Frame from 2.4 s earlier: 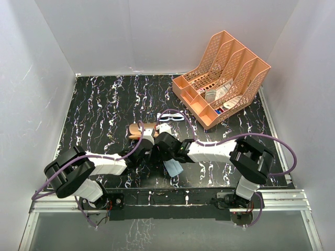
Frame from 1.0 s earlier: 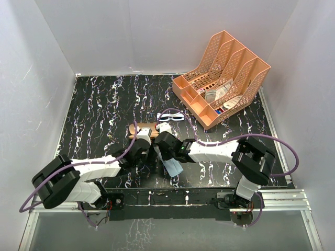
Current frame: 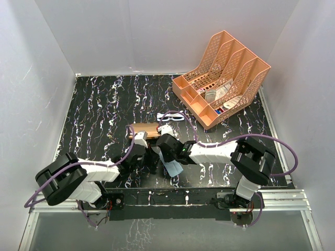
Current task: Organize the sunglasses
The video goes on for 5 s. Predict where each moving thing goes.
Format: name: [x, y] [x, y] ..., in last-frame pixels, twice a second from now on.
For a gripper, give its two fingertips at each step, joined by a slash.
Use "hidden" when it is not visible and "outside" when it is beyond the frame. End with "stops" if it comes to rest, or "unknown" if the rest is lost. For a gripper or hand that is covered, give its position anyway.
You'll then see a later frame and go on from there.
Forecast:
robot's left gripper: [159, 155]/[159, 155] [161, 155]/[161, 155] [160, 155]/[161, 155] [160, 155]/[161, 155] [160, 156]/[160, 156] [160, 156]/[160, 156] [160, 156]/[160, 156] [155, 155]/[158, 155] [152, 154]/[154, 154] stops

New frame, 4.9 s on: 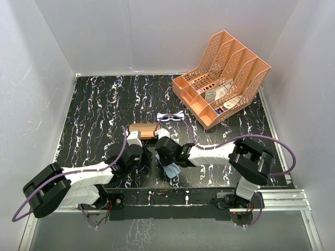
robot's left gripper: [150, 153]/[152, 153] [152, 153]/[153, 153] [156, 155]/[157, 155] [156, 154]/[157, 154] [158, 154]/[158, 154] stops
robot's right gripper: [160, 160]/[161, 160] [160, 160]/[161, 160] [160, 160]/[161, 160] [161, 161]/[162, 160] [161, 161]/[162, 160] [161, 161]/[162, 160] [164, 160]/[166, 159] [166, 162]/[167, 162] [169, 164]/[169, 164] [173, 166]/[173, 166] [177, 168]/[178, 167]

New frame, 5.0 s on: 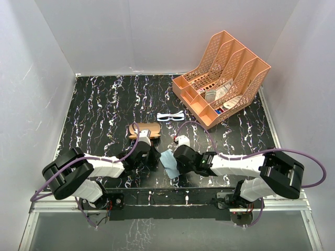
robot's right gripper: [177, 167]/[178, 167] [171, 167]/[171, 166] [167, 170]/[168, 170] [170, 174]/[170, 174] [171, 177]/[172, 176] [174, 179]/[174, 179] [169, 173]/[169, 173] [168, 173]/[169, 173] [167, 170]/[168, 170] [167, 172]/[168, 171] [170, 176]/[171, 176]

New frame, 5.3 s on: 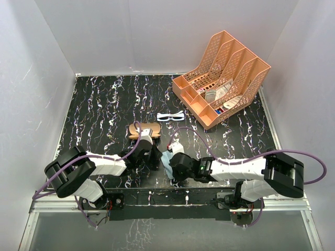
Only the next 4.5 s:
robot's right gripper: [173, 175]/[174, 174] [167, 167]/[168, 166] [165, 160]/[166, 160] [164, 162]/[165, 162] [167, 165]/[168, 164] [170, 168]/[171, 168] [172, 170]/[173, 170] [177, 172]/[178, 172] [179, 173]/[180, 173] [183, 172]/[183, 172]

